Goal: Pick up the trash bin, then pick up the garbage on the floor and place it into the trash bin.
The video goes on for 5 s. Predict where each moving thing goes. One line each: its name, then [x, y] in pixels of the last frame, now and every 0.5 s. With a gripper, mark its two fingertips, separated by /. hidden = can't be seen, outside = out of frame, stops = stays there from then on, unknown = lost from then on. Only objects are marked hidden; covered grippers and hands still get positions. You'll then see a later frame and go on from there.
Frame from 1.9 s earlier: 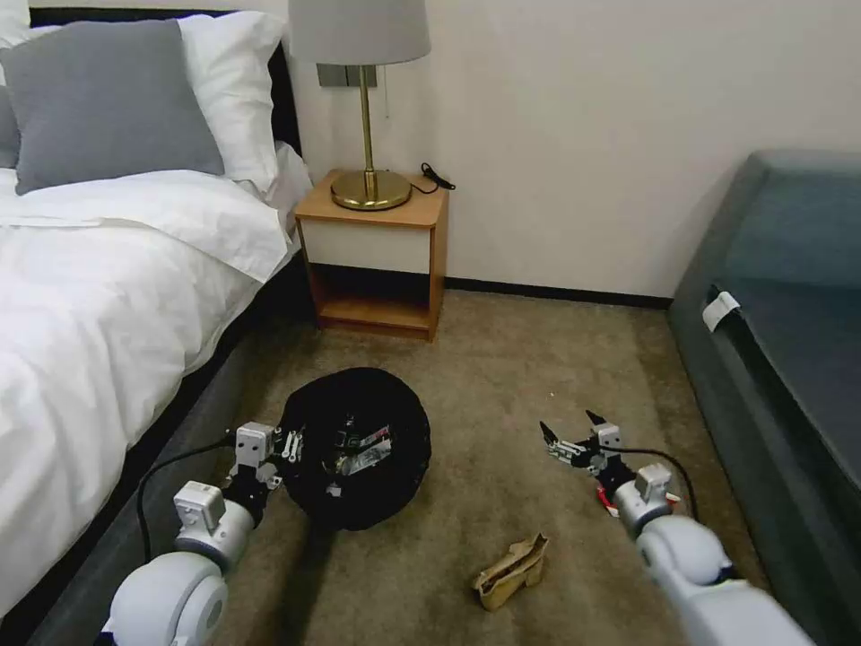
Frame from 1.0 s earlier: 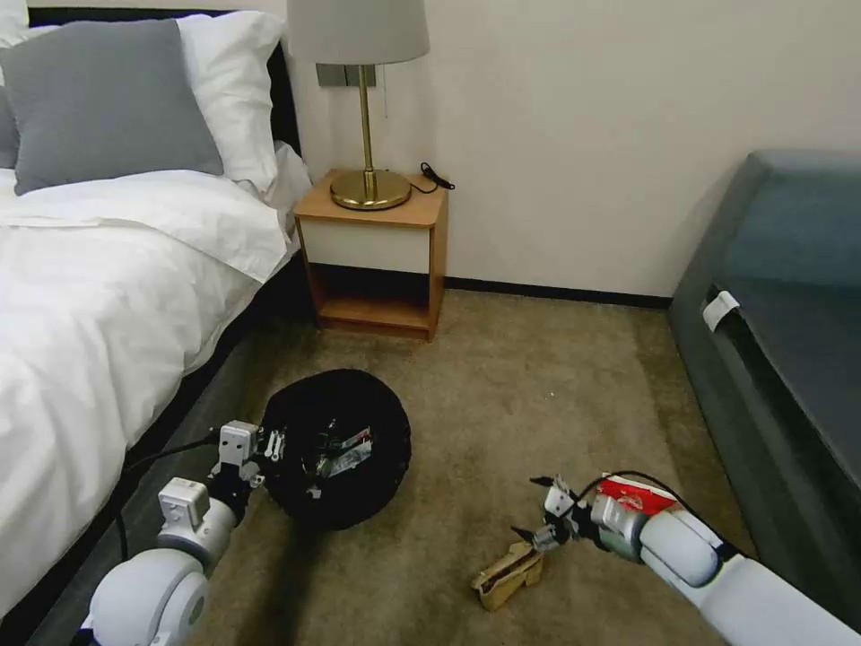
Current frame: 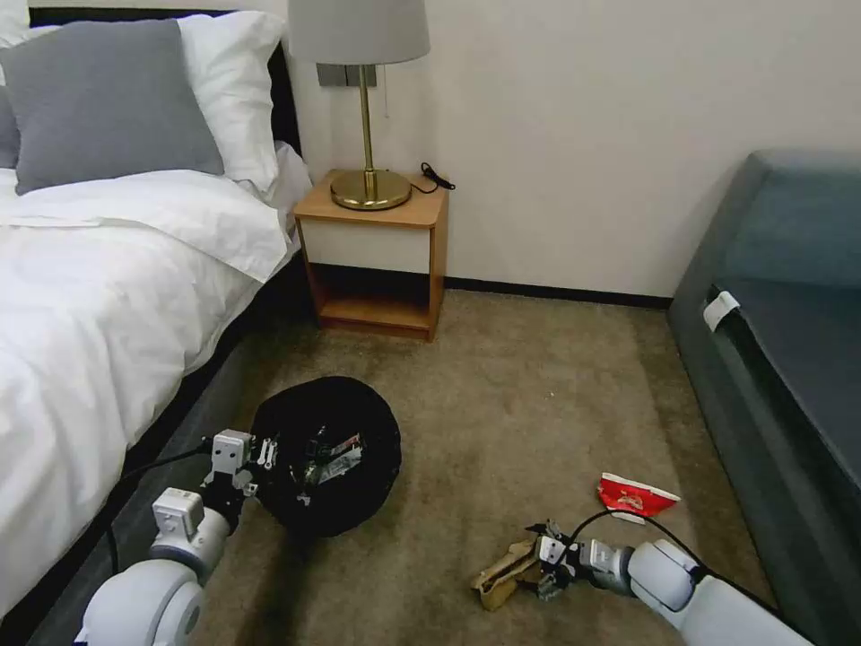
trash bin with black liner: [327, 456] [322, 451] [327, 455] [340, 464] [346, 454] [342, 441] [342, 435] [343, 439] [338, 443] [332, 446] [328, 451]
crumpled brown paper bag: [511, 572] [509, 556] [502, 524] [482, 436] [420, 357] [347, 382] [350, 427] [348, 458] [345, 463] [341, 468] [338, 475]
robot's left gripper: [275, 421]/[280, 422] [270, 415]/[274, 416] [277, 420]/[281, 421] [293, 426]/[297, 426] [297, 414]/[301, 415] [293, 401]/[296, 402] [291, 397]/[295, 398] [293, 401]/[297, 402] [286, 401]/[290, 402] [281, 404]/[285, 405] [280, 413]/[284, 414]
robot's right gripper: [531, 530]/[521, 581] [526, 538]/[520, 572] [516, 525]/[515, 530] [500, 441]/[500, 441] [424, 373]/[424, 374] [361, 403]/[360, 404] [365, 444]/[365, 444] [382, 436]/[361, 451] [440, 423]/[404, 450] [558, 430]/[525, 456] [614, 461]/[583, 488]

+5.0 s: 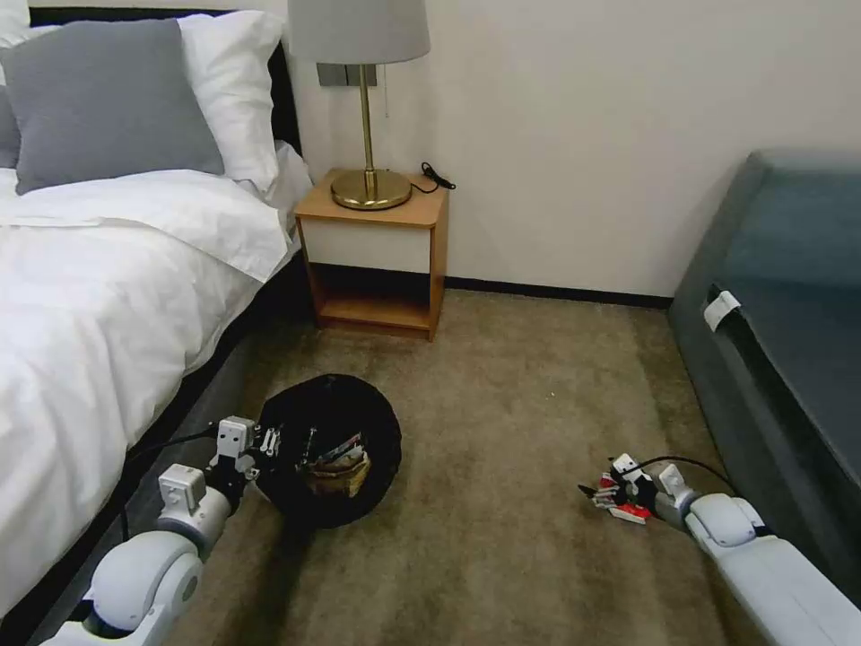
trash bin with black liner: [328, 451] [327, 450] [324, 447] [325, 448] [328, 451] [337, 451] [356, 458] [367, 459] [372, 461] [376, 461] [352, 450]
crumpled brown paper bag: [338, 475] [337, 474] [334, 471] [335, 472] [338, 475] [346, 476] [364, 481] [375, 482] [380, 487] [386, 487] [372, 470]
red and white wrapper: [635, 498] [635, 498] [634, 498] [635, 500] [623, 473] [567, 422] [477, 407] [410, 426] [400, 450] [364, 466] [345, 454]
robot's left gripper: [280, 413]/[284, 414] [280, 412]/[284, 413] [276, 409]/[280, 410] [278, 411]/[281, 412] [279, 412]/[283, 413] [288, 414]/[292, 414] [308, 420]/[312, 421] [321, 422]/[325, 422] [327, 424]/[331, 425] [330, 423]/[334, 424] [317, 411]/[321, 411]
robot's right gripper: [614, 461]/[583, 488] [634, 464]/[603, 489] [635, 471]/[609, 491] [627, 479]/[617, 487] [613, 458]/[613, 458] [554, 394]/[554, 394] [471, 376]/[471, 376] [396, 403]/[396, 403] [396, 426]/[387, 433] [407, 412]/[378, 436] [501, 379]/[463, 405]

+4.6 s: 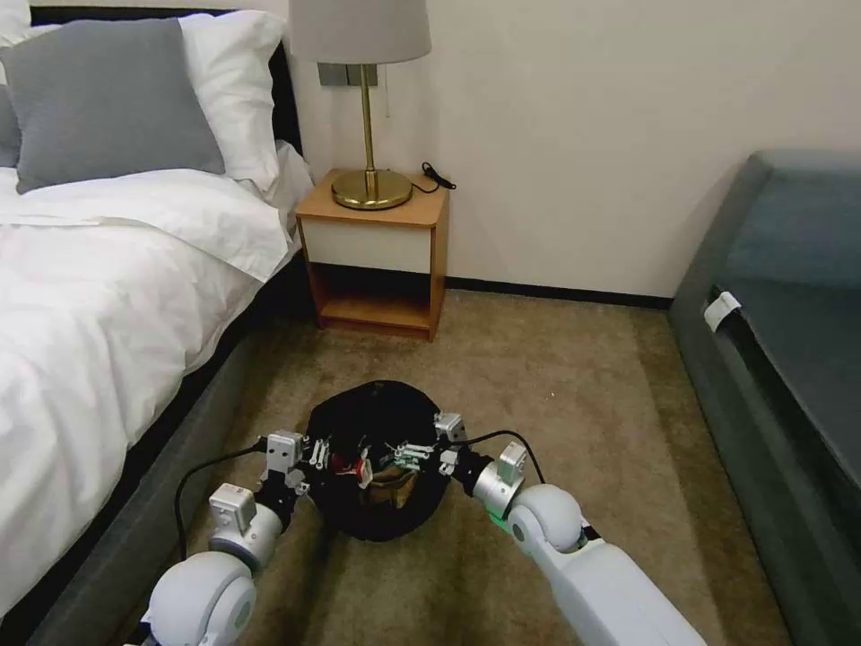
trash bin with black liner: [377, 460] [346, 448] [316, 436] [283, 437] [290, 464] [293, 476] [284, 474] [237, 482] [197, 519] [216, 478] [225, 468]
crumpled brown paper bag: [387, 487] [369, 466] [350, 444] [337, 441] [341, 467] [339, 481] [321, 478] [284, 485] [238, 524] [255, 472] hidden
red and white wrapper: [355, 468] [342, 451] [329, 433] hidden hidden [318, 472] [296, 476] [246, 499] [198, 533] [206, 491] [214, 487]
robot's left gripper: [328, 422]/[332, 423] [313, 406]/[317, 406] [289, 403]/[291, 402] [308, 394]/[308, 394] [308, 404]/[308, 404] [273, 423]/[273, 423] [230, 436]/[230, 436] [161, 456]/[161, 456] [91, 488]/[95, 486] [112, 457]/[152, 444] [160, 417]/[224, 407]
robot's right gripper: [412, 407]/[379, 433] [524, 375]/[485, 400] [575, 376]/[532, 396] [591, 380]/[547, 397] [576, 385]/[533, 401] [538, 374]/[497, 390] [547, 369]/[505, 385] [546, 365]/[504, 381] [540, 370]/[498, 386] [552, 375]/[511, 389] [556, 373]/[515, 385]

